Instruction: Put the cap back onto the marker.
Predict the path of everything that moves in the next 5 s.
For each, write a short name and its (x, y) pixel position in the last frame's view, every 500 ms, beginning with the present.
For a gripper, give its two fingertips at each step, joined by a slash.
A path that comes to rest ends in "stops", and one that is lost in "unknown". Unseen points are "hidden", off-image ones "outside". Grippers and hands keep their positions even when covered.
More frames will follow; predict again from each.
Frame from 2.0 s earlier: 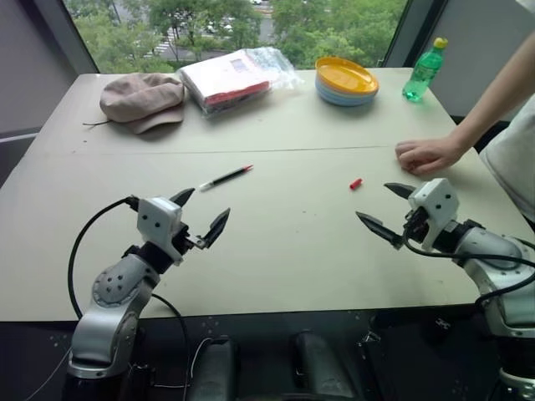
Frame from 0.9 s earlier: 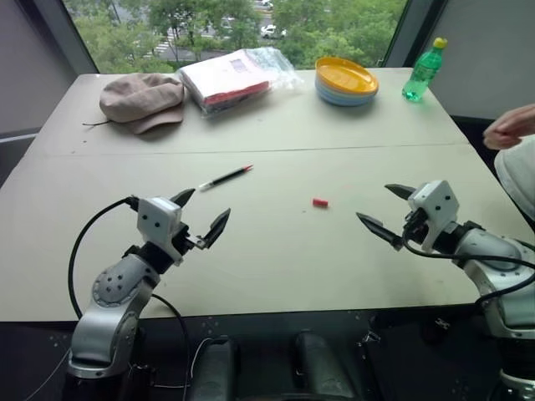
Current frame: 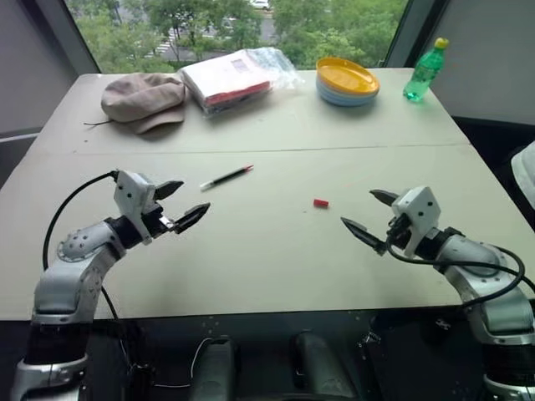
black marker with red tip: (226, 177) (226, 177) (226, 177) (226, 177) (228, 181) (232, 187) (227, 195) (218, 197) (214, 192) (227, 198) (239, 204)
small red marker cap: (320, 203) (320, 203) (320, 203) (320, 203) (320, 203) (320, 203) (320, 203) (320, 203) (315, 202) (308, 195) (301, 189)
left gripper: (184, 182)/(211, 203) (202, 167)/(222, 185) (205, 167)/(224, 186) (208, 171)/(226, 190) (214, 179)/(223, 190) (218, 187)/(222, 195) (212, 197)/(215, 203) (203, 202)/(206, 208) (201, 197)/(203, 203) (211, 200)/(214, 206) (222, 202)/(224, 208)
right gripper: (369, 191)/(340, 217) (369, 203)/(339, 228) (377, 204)/(345, 229) (385, 203)/(350, 228) (379, 199)/(346, 223) (366, 194)/(337, 216) (344, 189)/(324, 211) (330, 190)/(315, 212) (319, 194)/(310, 210) (311, 190)/(306, 201) (303, 185)/(302, 193)

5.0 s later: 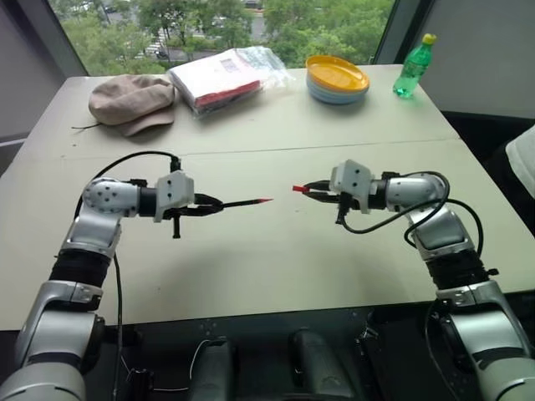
black marker with red tip: (239, 204) (240, 207) (240, 207) (240, 206) (241, 206) (241, 203) (241, 207) (242, 212) (242, 211) (241, 217) (195, 199)
small red marker cap: (301, 189) (297, 196) (291, 199) (286, 201) (283, 202) (278, 201) (270, 205) (271, 211) (270, 210) (268, 212) (208, 179)
left gripper: (222, 202)/(224, 208) (224, 206)/(225, 212) (224, 205)/(225, 211) (225, 204)/(225, 211) (225, 204)/(226, 211) (225, 201)/(226, 208) (225, 206)/(226, 212) (227, 210)/(227, 216) (226, 209)/(227, 216) (224, 216)/(225, 223) (185, 210)/(190, 214)
right gripper: (303, 185)/(302, 193) (300, 192)/(298, 199) (294, 195)/(292, 202) (289, 197)/(288, 204) (285, 198)/(284, 206) (281, 196)/(280, 205) (274, 200)/(274, 208) (273, 206)/(274, 215) (273, 205)/(273, 214) (274, 192)/(277, 232) (286, 192)/(281, 232)

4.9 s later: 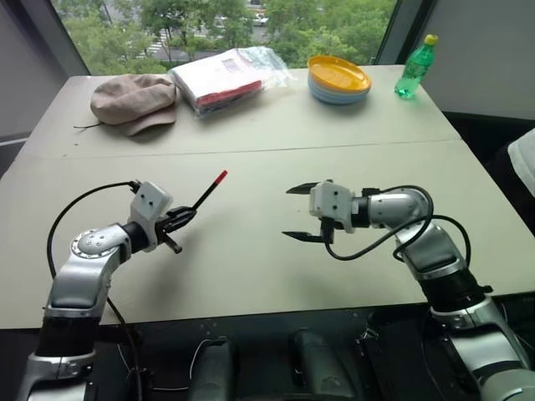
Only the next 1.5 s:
black marker with red tip: (205, 196) (156, 210) (155, 215) (154, 218)
small red marker cap: (221, 177) (158, 186) (156, 193) (155, 196)
left gripper: (193, 207)/(197, 212) (155, 222)/(160, 223) (153, 227)/(159, 228) (151, 230)/(158, 231)
right gripper: (286, 192)/(282, 232) (285, 192)/(278, 232) (280, 183)/(273, 228) (277, 175)/(270, 222)

